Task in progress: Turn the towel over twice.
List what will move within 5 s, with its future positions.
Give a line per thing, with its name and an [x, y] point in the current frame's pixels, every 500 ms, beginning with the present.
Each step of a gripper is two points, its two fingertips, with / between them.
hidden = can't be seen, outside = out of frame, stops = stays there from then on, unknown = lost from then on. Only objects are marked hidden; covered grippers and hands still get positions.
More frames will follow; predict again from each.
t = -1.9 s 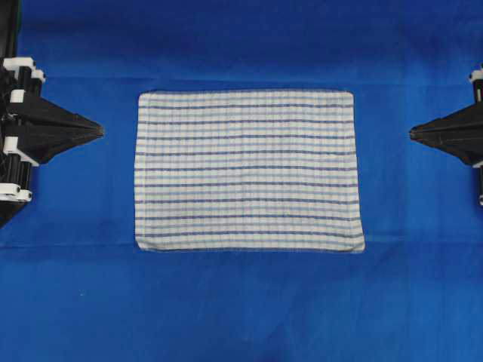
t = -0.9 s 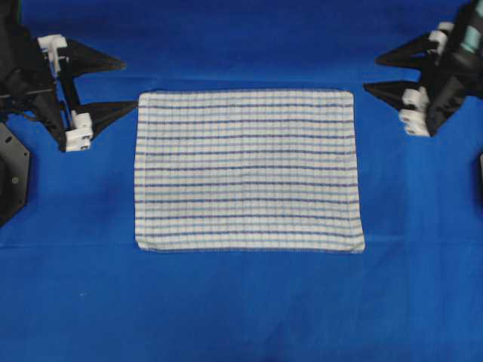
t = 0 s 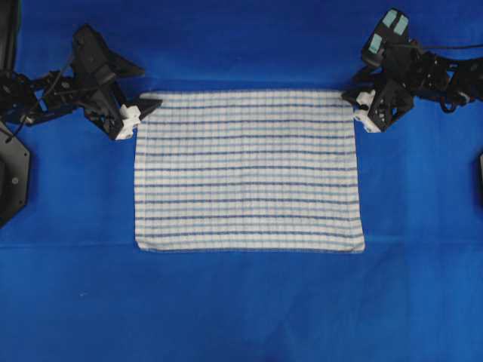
blue-striped white towel: [246, 170] [247, 169] [248, 164] [257, 84] [264, 26] [266, 14] [265, 64] [256, 117] [251, 146] [249, 153] [249, 153]
robot's left gripper: [141, 69]/[162, 104] [148, 91]/[150, 95] [150, 84]/[152, 88] outside/[149, 3] outside outside [154, 58]/[155, 63] [155, 177]/[156, 181] [149, 225]/[149, 229] [149, 223]/[149, 232] [153, 199]/[151, 241]
robot's right gripper: [341, 105]/[359, 75] [347, 95]/[353, 84] [346, 85]/[352, 74] [372, 13]/[381, 3] outside outside [383, 62]/[391, 50] [364, 174]/[368, 163] [354, 232]/[357, 219] [354, 233]/[357, 220] [351, 236]/[353, 192]

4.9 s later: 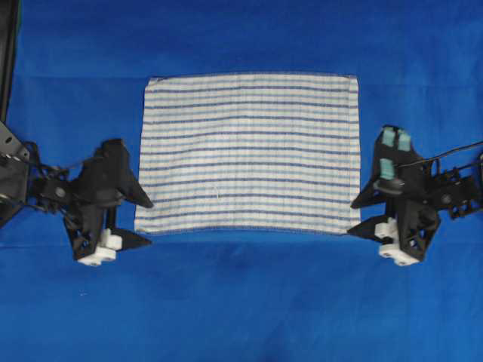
blue-striped white towel: [249, 153] [249, 153] [249, 153] [249, 153] [249, 153] [249, 153] [249, 153] [249, 152] [252, 126] [258, 74] [259, 19]
robot's left gripper: [151, 206]/[150, 247] [137, 144]/[133, 193] [94, 115]/[93, 165] [93, 112]/[93, 162] [112, 76]/[123, 120] [140, 60]/[157, 96] [149, 65]/[166, 95] [156, 82]/[158, 86] [157, 68]/[160, 72] outside/[158, 4] outside
robot's right gripper: [351, 242]/[356, 201] [371, 181]/[371, 128] [405, 154]/[407, 101] [402, 149]/[405, 97] [369, 103]/[385, 60] [351, 81]/[373, 48] [342, 90]/[363, 60] [347, 81]/[354, 71] [346, 74]/[353, 64] outside outside

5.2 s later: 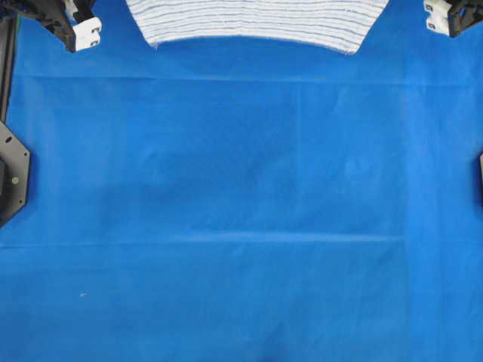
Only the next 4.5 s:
blue-striped white towel: [257, 6] [259, 40] [250, 111] [246, 145] [246, 156] [247, 159] stops
robot's left gripper: outside [143, 21]/[146, 28] [145, 158]/[145, 164] [140, 220]/[140, 226] [140, 225]/[139, 232] [146, 209]/[140, 250] [146, 155]/[140, 203] [118, 85]/[119, 139] [115, 82]/[117, 136] [67, 88]/[69, 141]
robot's right gripper: outside [384, 37]/[394, 24] [361, 165]/[368, 153] [360, 224]/[366, 212] [358, 227]/[364, 215] [350, 227]/[369, 189] [350, 181]/[364, 130] [390, 109]/[410, 55] [393, 111]/[411, 57] [435, 104]/[452, 56]

